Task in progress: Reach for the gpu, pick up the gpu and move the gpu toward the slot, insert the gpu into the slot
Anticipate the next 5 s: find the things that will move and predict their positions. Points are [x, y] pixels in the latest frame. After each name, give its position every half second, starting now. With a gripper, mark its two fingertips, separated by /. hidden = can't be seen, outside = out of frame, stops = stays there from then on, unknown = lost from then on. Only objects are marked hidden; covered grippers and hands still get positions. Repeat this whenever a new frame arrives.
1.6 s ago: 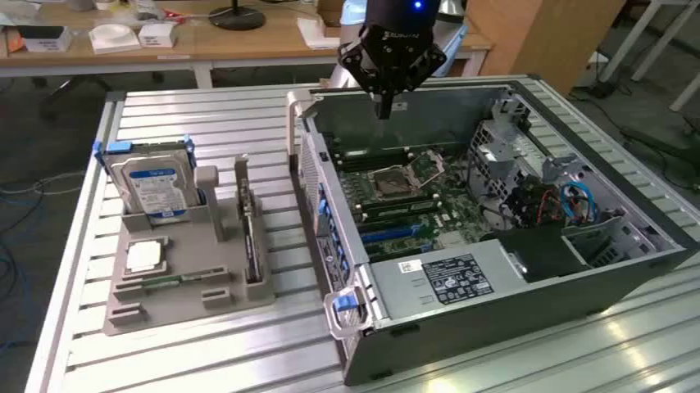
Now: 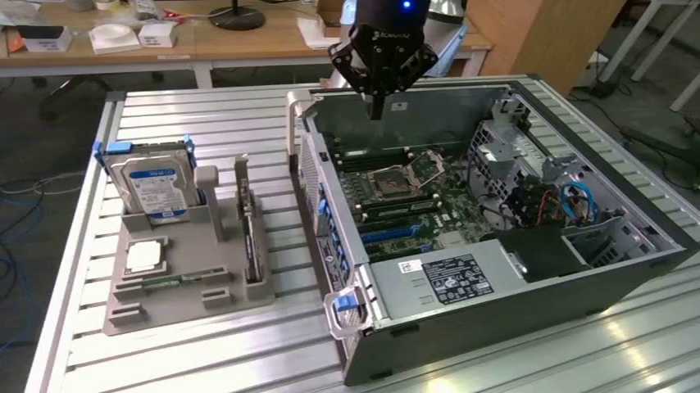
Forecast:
gripper: [371, 117]/[371, 117] [359, 118]/[359, 118] [346, 120]/[345, 120] [332, 121]/[331, 121] [319, 122]/[319, 122] [306, 123]/[305, 123] [291, 125]/[291, 125] [275, 126]/[275, 126] [261, 128]/[261, 128] [247, 129]/[246, 129] [231, 131]/[231, 131]

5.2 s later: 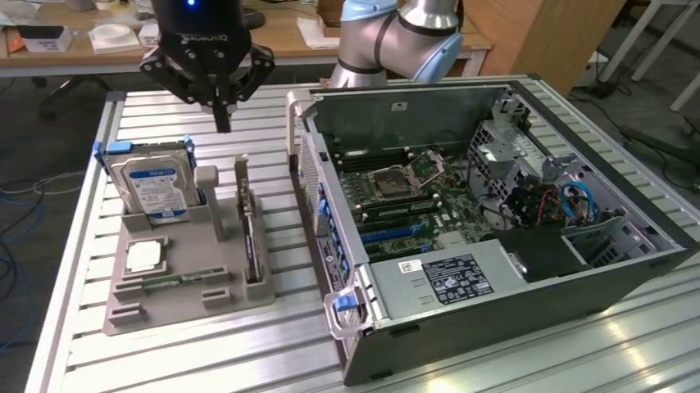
gripper: [226, 131]/[226, 131] [220, 132]/[220, 132] [220, 132]/[220, 132] [220, 132]/[220, 132] [226, 132]/[215, 132] [234, 131]/[206, 132] [242, 129]/[197, 132] [243, 136]/[195, 141] [246, 151]/[196, 156] [247, 157]/[198, 163] [248, 162]/[200, 169]

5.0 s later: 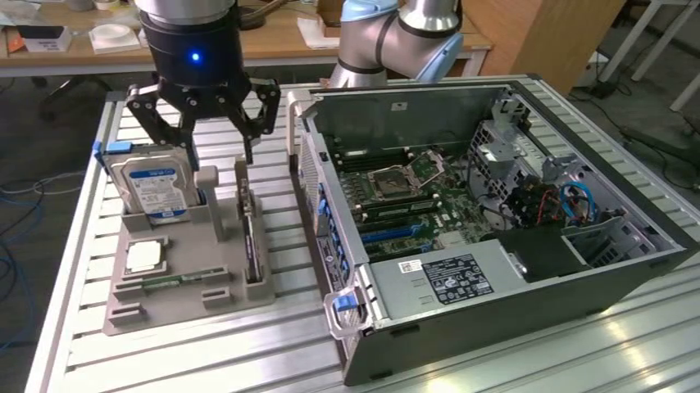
gripper: [248, 162]/[200, 169] [248, 168]/[201, 174] [249, 174]/[203, 180] [250, 179]/[204, 186] [251, 185]/[206, 191] [252, 190]/[207, 197] [252, 196]/[208, 203] [253, 201]/[210, 208] [257, 207]/[214, 214] [262, 212]/[219, 219] [264, 217]/[223, 224]

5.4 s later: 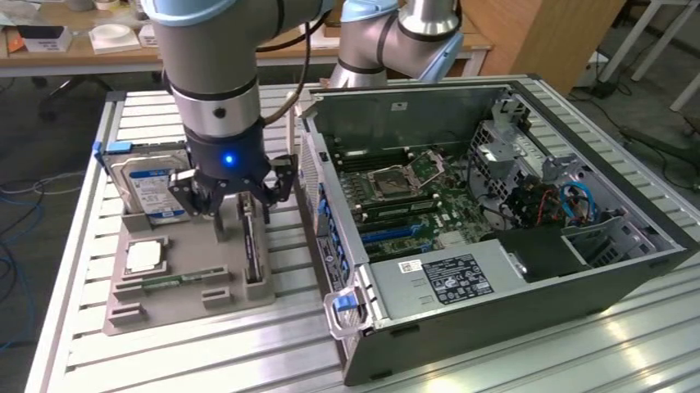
gripper: [266, 221]/[224, 228] [266, 225]/[226, 233] [267, 229]/[227, 236] [267, 232]/[228, 239] [268, 235]/[229, 242] [268, 237]/[229, 244] [268, 237]/[229, 243] [270, 237]/[231, 243] [270, 237]/[231, 243] [267, 238]/[235, 244] [261, 240]/[241, 243]

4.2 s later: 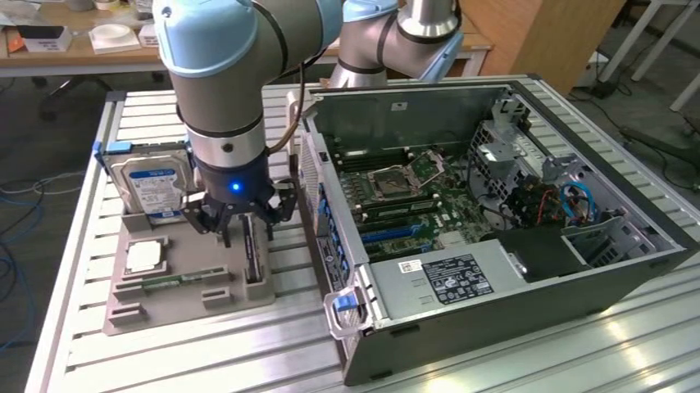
graphics card: [248, 223] [248, 223] [248, 223] [248, 223] [248, 223] [248, 223] [247, 218] [246, 210] [244, 201] [242, 189] [239, 177]
gripper: [270, 237]/[231, 243] [265, 239]/[237, 243] [259, 241]/[244, 243] [257, 241]/[245, 243] [257, 241]/[245, 243] [257, 241]/[245, 243] [256, 237]/[244, 238] [255, 227]/[242, 229] [253, 217]/[240, 219] [252, 206]/[238, 208] [250, 194]/[236, 196]

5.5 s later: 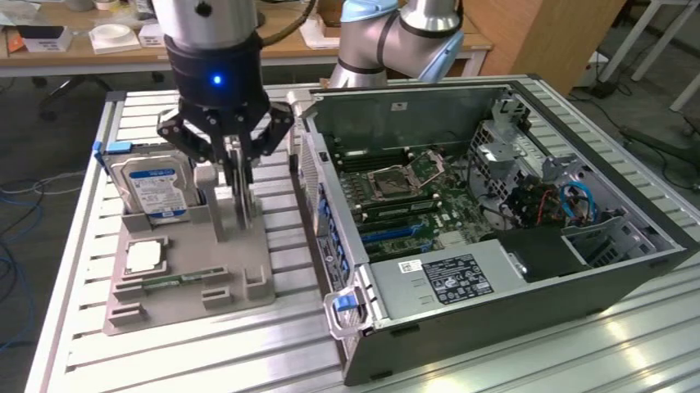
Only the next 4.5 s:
graphics card: [237, 165] [236, 155] [234, 145] [232, 132] [232, 126] [235, 124] [253, 123] [269, 122] [284, 121] [298, 119]
gripper: [248, 181]/[233, 183] [246, 168]/[231, 170] [245, 162]/[230, 164] [243, 147]/[227, 149] [242, 141]/[226, 143] [247, 140]/[231, 142] [262, 139]/[246, 140] [277, 137]/[261, 139] [290, 136]/[275, 137] [302, 135]/[287, 136]

